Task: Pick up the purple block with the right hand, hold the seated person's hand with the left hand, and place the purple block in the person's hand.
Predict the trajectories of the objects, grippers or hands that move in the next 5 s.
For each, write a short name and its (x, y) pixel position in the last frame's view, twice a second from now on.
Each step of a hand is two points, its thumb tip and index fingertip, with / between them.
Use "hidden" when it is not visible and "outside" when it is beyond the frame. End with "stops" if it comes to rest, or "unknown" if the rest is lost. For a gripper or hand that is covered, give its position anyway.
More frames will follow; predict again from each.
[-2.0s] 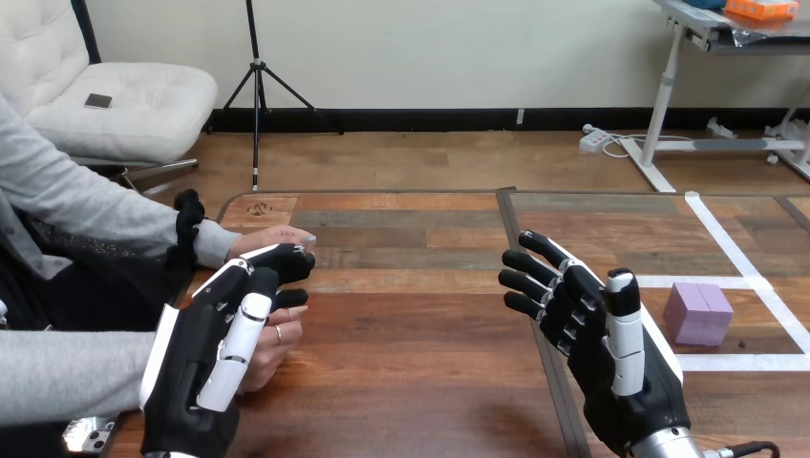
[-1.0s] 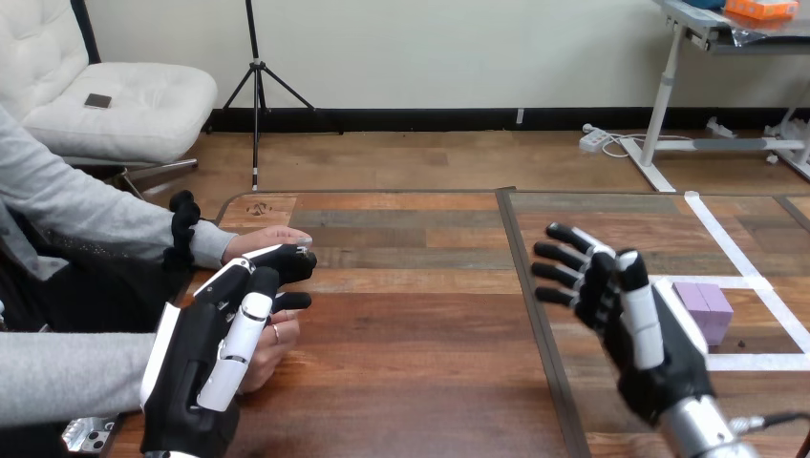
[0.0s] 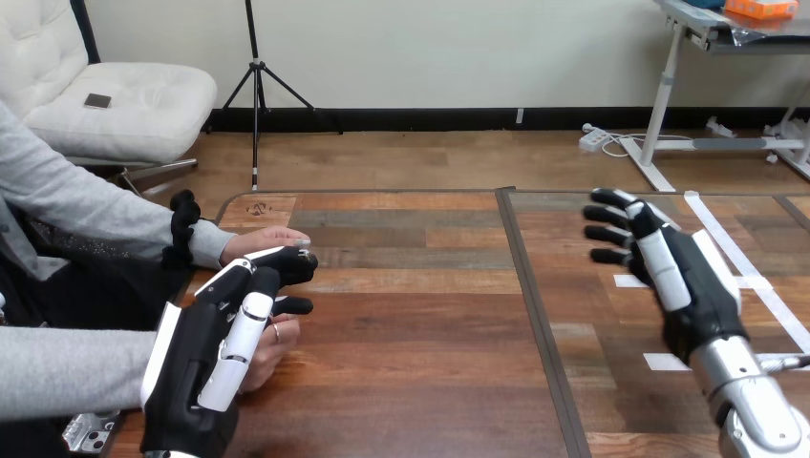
right robot hand: (635, 207)/(595, 195) (635, 200)/(618, 189) (639, 198)/(640, 189) (641, 199)/(660, 191) (637, 213)/(667, 204) (634, 228)/(674, 216) (629, 246)/(679, 227) (623, 269)/(679, 234) (618, 291)/(679, 242) (621, 308)/(677, 253) (625, 325)/(674, 262)

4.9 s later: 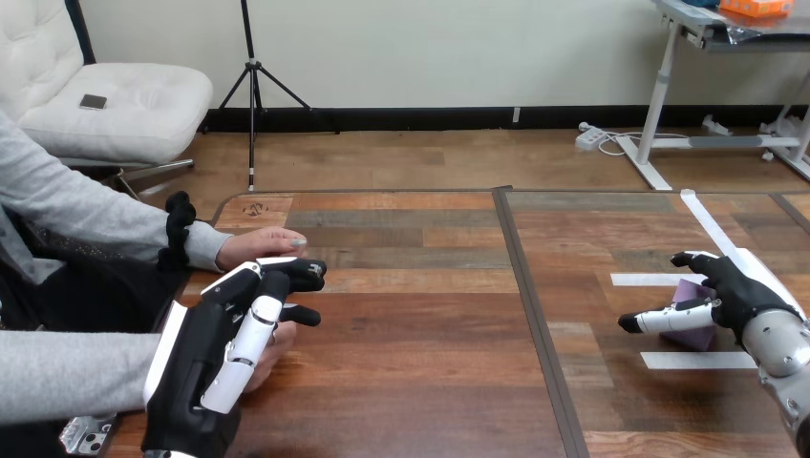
purple block: (696, 314) (693, 314) (683, 321) (692, 332) (695, 330) (692, 320) (684, 300) (675, 276) (662, 266) (650, 278) (642, 281)
left robot hand: (276, 278)/(321, 269) (274, 276)/(321, 273) (271, 275)/(320, 273) (269, 274)/(319, 272) (268, 272)/(318, 270) (267, 271)/(317, 268) (266, 271)/(317, 268) (259, 264)/(309, 262) (249, 256)/(300, 249) (231, 250)/(279, 240) (237, 254)/(270, 241)
right robot hand: (624, 323)/(675, 261) (630, 334)/(669, 268) (637, 340)/(666, 282) (646, 337)/(673, 295) (646, 329)/(675, 293) (641, 315)/(672, 282) (632, 293)/(667, 261) (625, 259)/(662, 230) (620, 244)/(656, 216) (611, 257)/(645, 228) (603, 260)/(637, 229)

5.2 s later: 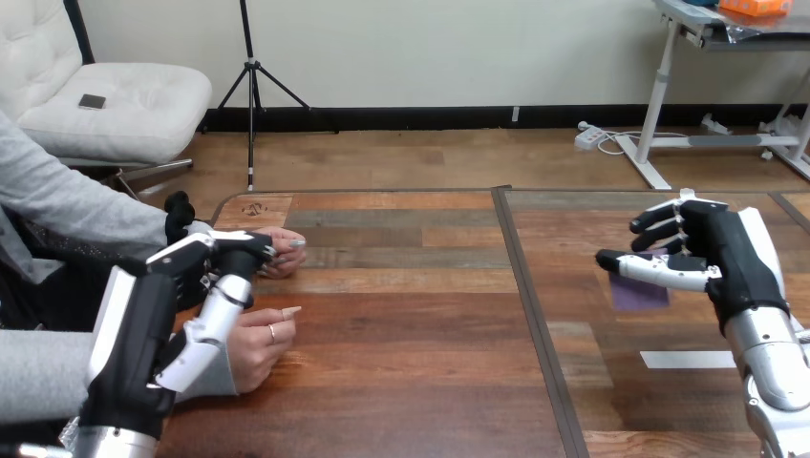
purple block: (639, 280) (629, 273) (626, 273) (623, 272) stops
left robot hand: (246, 258)/(270, 244) (286, 299)/(280, 253) (285, 332)/(274, 254) (284, 365)/(268, 254) (273, 379)/(261, 257) (268, 381)/(264, 261) (258, 391)/(258, 274) (247, 404)/(249, 290) (239, 414)/(245, 305) (232, 415)/(239, 309) (224, 412)/(233, 307)
right robot hand: (600, 258)/(634, 226) (592, 251)/(624, 220) (592, 248)/(623, 218) stops
human hand on the right: (300, 309)/(292, 324) (302, 307)/(295, 324) (301, 314)/(295, 330) (300, 320)/(295, 335) (302, 320)/(296, 337) (302, 320)/(296, 337) (303, 320)/(297, 337) (304, 320)/(297, 337) (307, 322)/(300, 337) (313, 325)/(304, 340) (319, 329)/(309, 345)

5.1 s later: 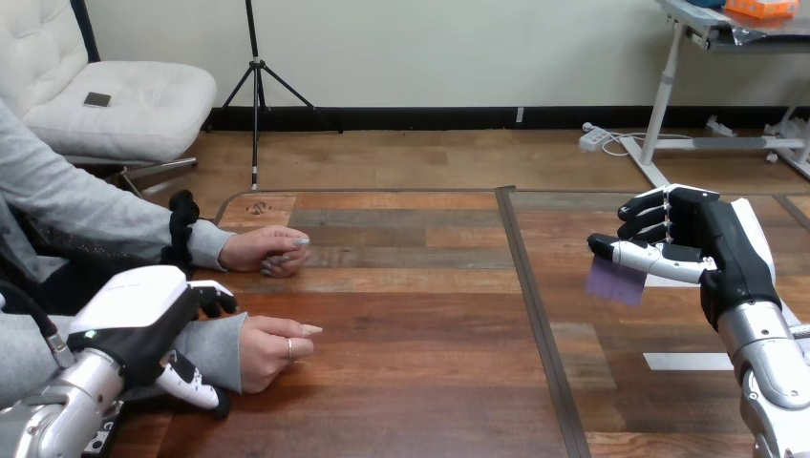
purple block: (618, 273) (617, 273) (616, 273) (615, 274) (615, 275) (614, 275) (614, 274) (614, 273) (611, 271) (592, 266) (562, 262)
left robot hand: (223, 411)/(232, 306) (216, 402)/(218, 303) (210, 391)/(207, 308) (210, 384)/(200, 313) (213, 385)/(202, 315) (219, 386)/(207, 316) (226, 387)/(214, 319) (235, 385)/(224, 317) (248, 375)/(235, 307) (261, 360)/(246, 291) (275, 348)/(258, 279)
right robot hand: (591, 242)/(620, 215) (591, 242)/(620, 215) (591, 242)/(620, 215) (590, 243)/(619, 215) (589, 243)/(619, 215) (589, 242)/(619, 215) (589, 242)/(619, 215) (589, 241)/(620, 215) (587, 240)/(618, 213) (570, 234)/(601, 206) (542, 230)/(572, 201)
human hand on the right: (320, 330)/(310, 345) (328, 337)/(316, 352) (335, 342)/(320, 356) (338, 343)/(322, 357) (338, 341)/(324, 355) (342, 333)/(329, 348) (348, 323)/(341, 342) (353, 306)/(368, 339) (358, 277)/(401, 337) (373, 251)/(419, 322) (387, 237)/(437, 313)

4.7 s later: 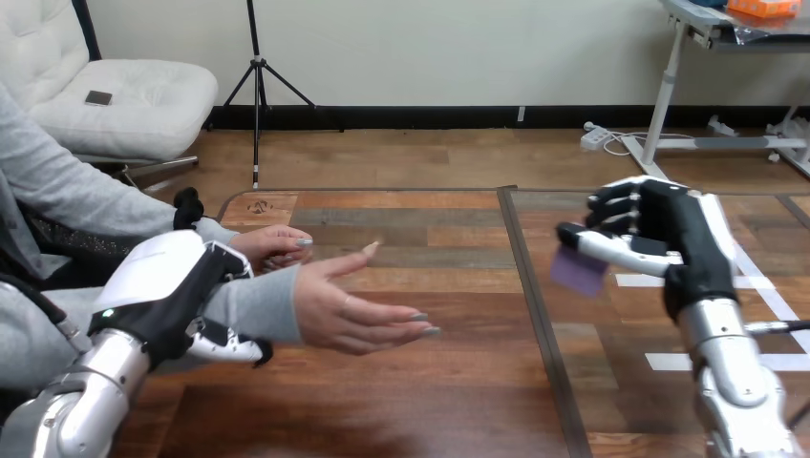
purple block: (581, 264) (549, 261) (527, 260) (503, 257) (477, 251) (451, 245) (432, 243) (423, 241) (417, 238) (413, 237) (408, 236)
left robot hand: (267, 353)/(251, 285) (281, 344)/(263, 276) (290, 341)/(270, 273) (298, 338)/(277, 269) (306, 334)/(284, 266) (313, 330)/(291, 262) stops
right robot hand: (561, 232)/(591, 204) (530, 229)/(559, 200) (507, 228)/(536, 197) (481, 226)/(510, 192) (454, 223)/(482, 187) (426, 220)/(453, 181) (405, 219)/(432, 178) (396, 217)/(421, 175) (391, 215)/(416, 173) (386, 214)/(412, 173) (382, 214)/(407, 172)
human hand on the right: (378, 244)/(427, 316) (392, 233)/(444, 311) (400, 230)/(453, 308) (407, 228)/(462, 306) (413, 225)/(471, 306) (418, 222)/(481, 306) (413, 218)/(478, 293) (401, 210)/(469, 280) (394, 203)/(461, 275) (389, 197)/(454, 272) (385, 192)/(447, 268)

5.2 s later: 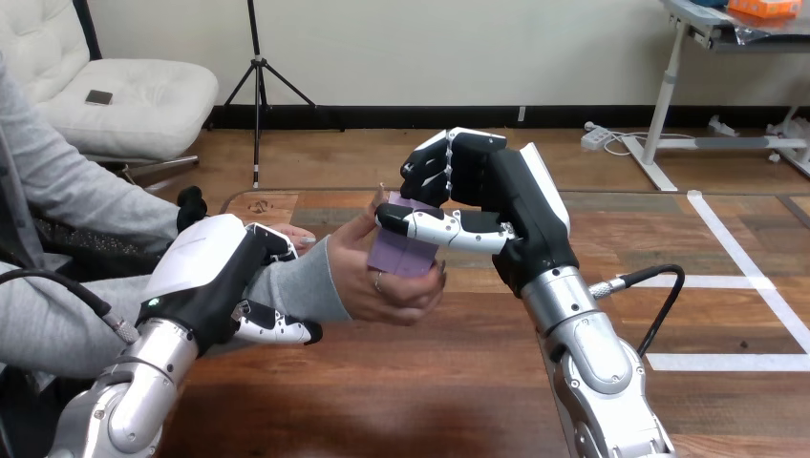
purple block: (406, 235) (406, 237) (404, 238) (406, 241) (414, 244) (424, 244) (433, 242) (437, 247) (422, 293) (371, 325) (323, 325)
left robot hand: (319, 333)/(296, 263) (319, 333)/(296, 263) (319, 333)/(296, 263) (318, 329)/(296, 260) (320, 325)/(298, 253) (326, 316)/(307, 243) (334, 305)/(318, 233) (329, 268)/(324, 207) (326, 250)/(319, 202) (295, 257)/(316, 221) (270, 259)/(315, 238)
right robot hand: (380, 214)/(405, 172) (381, 221)/(402, 176) (385, 234)/(397, 175) (397, 226)/(399, 179) (423, 204)/(404, 174) (464, 186)/(418, 167) (510, 177)/(435, 163) (547, 190)/(468, 177) (575, 204)/(489, 184) (602, 218)/(509, 188) (614, 228)/(520, 194)
human hand on the right: (383, 190)/(444, 267) (386, 191)/(446, 266) (394, 197)/(446, 264) (397, 199)/(449, 264) (407, 201)/(454, 267) (421, 199)/(461, 269) (434, 196)/(470, 267) (443, 215)/(475, 275) (436, 265)/(452, 327) (386, 303)/(402, 353) (332, 307)/(358, 343)

